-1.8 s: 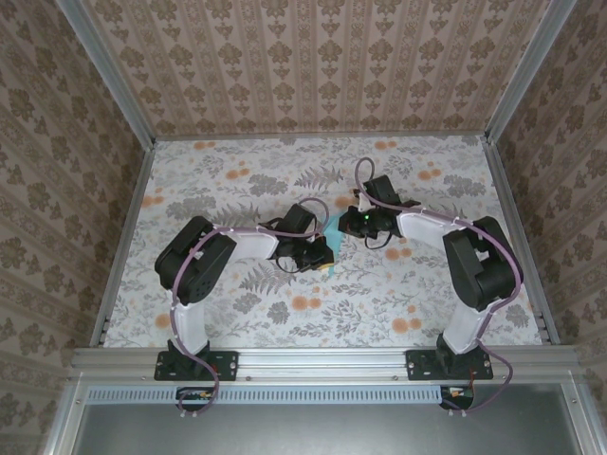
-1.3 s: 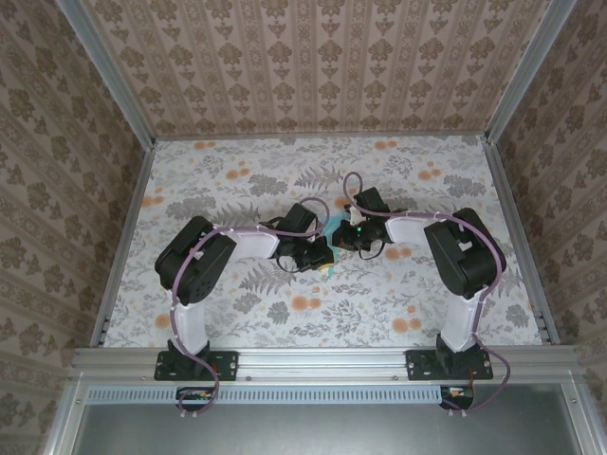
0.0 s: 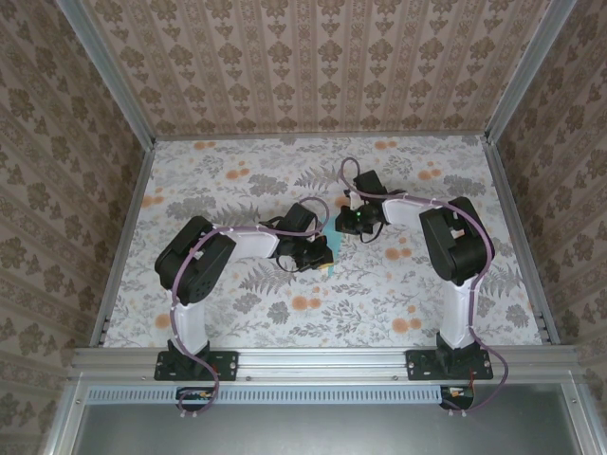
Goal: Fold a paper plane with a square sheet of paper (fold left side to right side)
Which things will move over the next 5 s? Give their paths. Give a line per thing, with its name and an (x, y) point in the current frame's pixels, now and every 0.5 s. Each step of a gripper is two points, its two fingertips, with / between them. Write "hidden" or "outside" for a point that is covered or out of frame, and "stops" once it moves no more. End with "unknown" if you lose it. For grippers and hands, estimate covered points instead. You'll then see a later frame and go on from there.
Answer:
robot's left gripper: (331, 264)/(331, 264) (331, 264)/(331, 264) (330, 263)/(330, 263) (330, 263)/(330, 263) (329, 263)/(329, 263) (330, 256)/(333, 255) (333, 267)/(336, 266) (331, 270)/(334, 269) (331, 271)/(334, 270) (328, 275)/(331, 274) (327, 279)/(329, 278)
robot's right gripper: (338, 229)/(339, 229) (344, 219)/(345, 219) (344, 212)/(345, 213) (352, 205)/(353, 205) (332, 233)/(333, 233) stops

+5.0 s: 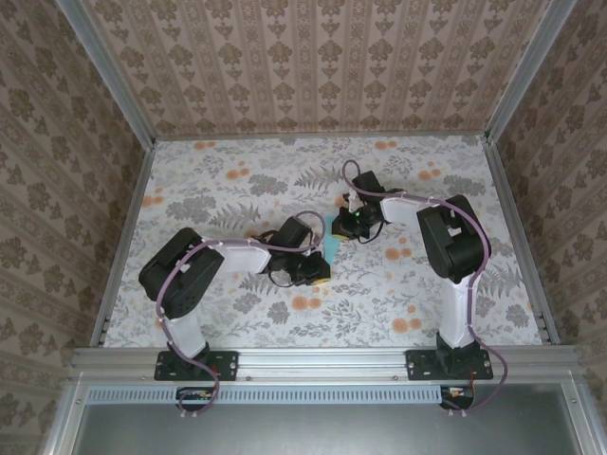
light blue folded paper: (333, 237) (334, 236) (333, 235) (325, 232) (331, 237) (340, 241) (340, 241) (340, 241) (340, 235) (345, 220) (351, 202)
robot's left gripper: (327, 279)/(329, 278) (298, 240)/(309, 235) (284, 234)/(297, 228) (281, 229)/(295, 223) (280, 226)/(294, 220) (275, 223)/(292, 216) (262, 219)/(281, 212) (259, 221)/(279, 214) (254, 220)/(274, 212) (246, 221)/(272, 213) (245, 223)/(271, 215)
robot's right gripper: (333, 234)/(335, 235) (341, 206)/(356, 209) (337, 244)/(352, 247) (335, 243)/(336, 243) (348, 248)/(349, 248) (360, 243)/(371, 244) (332, 258)/(350, 255) (334, 260)/(350, 257) (341, 253)/(342, 253) (352, 212)/(352, 212) (352, 215)/(353, 215)

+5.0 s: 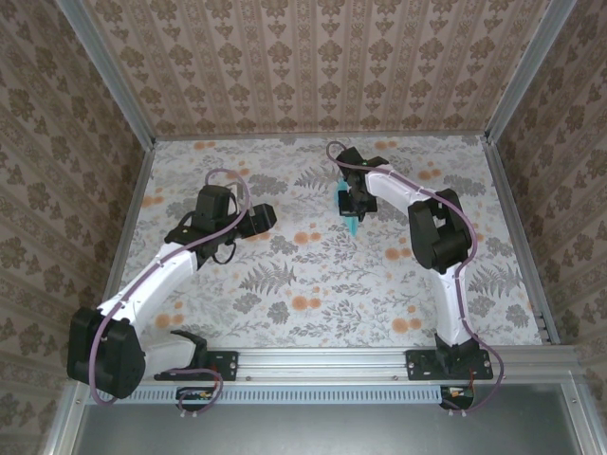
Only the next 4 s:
robot's left gripper: (245, 223)/(271, 215) (244, 223)/(270, 214) (240, 219)/(266, 209) (201, 204)/(232, 194) (174, 226)/(211, 221) (171, 232)/(207, 227) (185, 222)/(219, 223) (194, 216)/(226, 220) (186, 212)/(218, 214)
robot's right gripper: (352, 215)/(353, 215) (349, 216)/(355, 216) (348, 211)/(360, 211) (378, 206)/(406, 207) (413, 214)/(449, 220) (416, 221)/(451, 226) (409, 210)/(442, 211) stops

